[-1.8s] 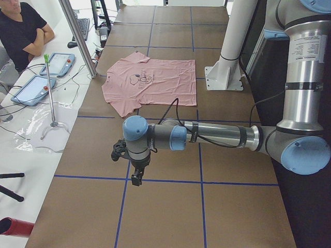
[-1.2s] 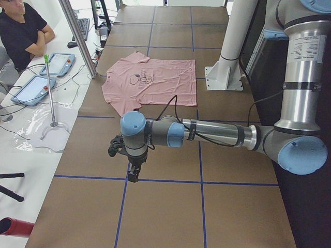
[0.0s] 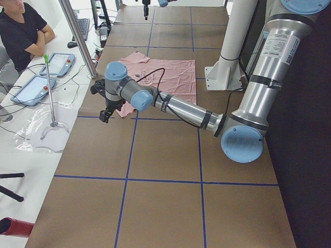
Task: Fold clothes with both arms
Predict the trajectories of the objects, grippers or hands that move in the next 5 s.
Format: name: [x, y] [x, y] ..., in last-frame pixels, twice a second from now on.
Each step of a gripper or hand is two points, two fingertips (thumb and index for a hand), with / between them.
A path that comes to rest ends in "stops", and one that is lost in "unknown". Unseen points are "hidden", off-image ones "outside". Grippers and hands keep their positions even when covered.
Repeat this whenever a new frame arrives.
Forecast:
robot's left gripper: [107, 122]/[119, 111] [113, 116]/[122, 105] stops
robot's right gripper: [146, 21]/[145, 18] [139, 41]/[140, 37] [137, 53]/[139, 48] [137, 54]/[138, 49] [137, 54]/[138, 51] [137, 53]/[137, 53] [137, 53]/[137, 53] [137, 55]/[137, 50] stops

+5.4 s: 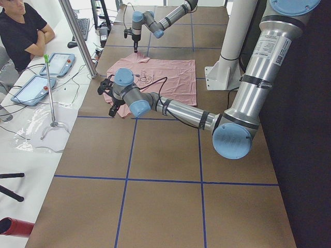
hand on the left: [38, 31]/[41, 30] [38, 31]/[41, 30] [38, 31]/[41, 30] [38, 30]/[42, 29] [39, 28]/[42, 26] stops
hand on the right: [32, 53]/[31, 57] [32, 53]/[31, 57] [32, 53]/[31, 57] [32, 50]/[30, 54] [32, 45]/[30, 49] [32, 40]/[30, 43] [33, 38]/[30, 43] [34, 36]/[30, 41] [34, 32]/[30, 38] stops
robot's left gripper: [114, 115]/[122, 103] [113, 115]/[121, 102] [113, 115]/[121, 103] [113, 115]/[121, 103] [113, 115]/[121, 103] [114, 113]/[121, 101] [122, 112]/[125, 100] [119, 117]/[121, 107] [120, 119]/[122, 108] [122, 119]/[123, 109] [122, 120]/[124, 110]
robot's right gripper: [136, 53]/[136, 53] [135, 53]/[135, 53] [132, 53]/[132, 53] [130, 60]/[130, 60] [129, 65]/[129, 64] [132, 65]/[133, 60] [145, 53]/[147, 46] [150, 47]/[152, 41] stops

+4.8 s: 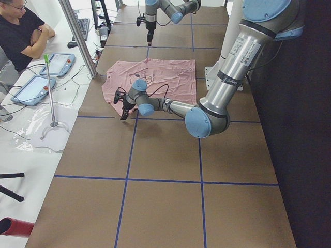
hand on the left: [40, 27]/[44, 25] [39, 27]/[44, 25] [38, 27]/[44, 25] [36, 28]/[41, 26] [32, 28]/[35, 26] [33, 29]/[36, 27] [34, 30]/[37, 28] [35, 31]/[38, 30] stops
hand on the right: [36, 30]/[32, 37] [36, 31]/[32, 37] [36, 31]/[32, 38] [34, 35]/[31, 41] [31, 42]/[29, 48] [31, 46]/[29, 51] [32, 49]/[30, 54] [32, 52]/[31, 57] stops
robot's left gripper: [122, 120]/[124, 110] [122, 119]/[123, 112] [123, 113]/[123, 113] [126, 95]/[126, 95] [125, 83]/[125, 83] [127, 82]/[126, 75] [136, 82]/[136, 71] [153, 87]/[154, 76] [159, 90]/[160, 79] stops
robot's right gripper: [150, 47]/[152, 40] [150, 47]/[152, 40] [150, 47]/[152, 41] [150, 47]/[152, 40] [150, 47]/[152, 41] [150, 47]/[152, 41] [154, 45]/[156, 40] [170, 50]/[171, 44] [189, 59]/[190, 53] [192, 61]/[194, 55] [194, 63]/[195, 57]

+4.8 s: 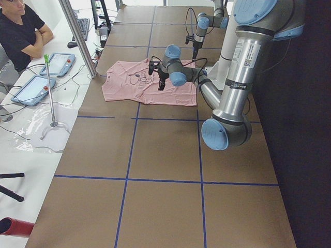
robot's left gripper: [159, 90]/[160, 79] [159, 90]/[160, 78] [159, 90]/[160, 78] [159, 90]/[160, 78] [159, 90]/[160, 78] [159, 90]/[160, 78] [159, 90]/[160, 78] [167, 93]/[165, 82] [183, 102]/[178, 93] [195, 105]/[189, 97] [197, 109]/[191, 100]

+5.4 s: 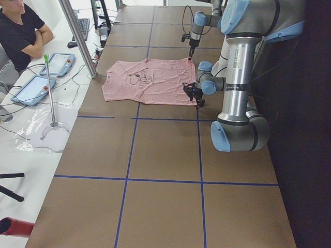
pink t-shirt: [150, 82] [150, 82] [151, 81] [152, 81] [154, 80] [157, 80] [160, 80] [157, 80] [152, 80] [150, 80] [148, 81]
robot's left gripper: [197, 109]/[191, 101] [196, 108]/[193, 103] [195, 104]/[195, 104] [197, 98]/[197, 98] [200, 92]/[199, 92] [211, 83]/[211, 83] [209, 78]/[209, 78] [183, 79]/[183, 79] [156, 84]/[156, 84] [140, 95]/[140, 95] [135, 101]/[135, 100]
robot's right gripper: [190, 60]/[190, 60] [189, 60]/[189, 60] [189, 60]/[189, 60] [189, 58]/[189, 58] [196, 53]/[196, 53] [206, 47]/[206, 47] [198, 48]/[198, 47] [172, 46]/[172, 45] [155, 50]/[155, 49] [143, 54]/[143, 53] [137, 54]/[137, 54]

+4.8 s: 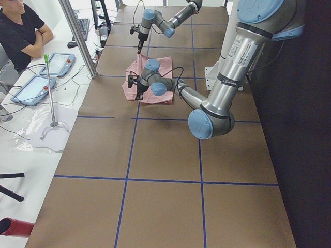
hand on the left: [36, 32]/[39, 31] [36, 32]/[39, 31] [36, 32]/[39, 31] [36, 32]/[39, 31] [36, 32]/[39, 31] [36, 32]/[39, 31] [35, 31]/[39, 30] [35, 31]/[38, 29] [35, 30]/[38, 27] [36, 28]/[40, 26] [39, 26]/[42, 24]
hand on the right: [32, 52]/[31, 57] [32, 52]/[31, 57] [32, 52]/[31, 57] [32, 52]/[31, 57] [32, 52]/[31, 57] [32, 52]/[31, 57] [32, 51]/[30, 57] [31, 51]/[29, 56] [31, 50]/[29, 56] [32, 46]/[30, 52] [34, 41]/[31, 47]
robot's left gripper: [137, 100]/[137, 100] [134, 100]/[134, 99] [134, 98]/[134, 98] [134, 98]/[134, 97] [134, 100]/[134, 92] [135, 95]/[135, 84] [137, 90]/[137, 79] stops
robot's right gripper: [139, 54]/[139, 54] [135, 54]/[135, 54] [134, 55]/[134, 54] [136, 56]/[136, 55] [137, 58]/[138, 55] [145, 54]/[148, 49] [160, 59]/[163, 53] [164, 61]/[167, 55] stops

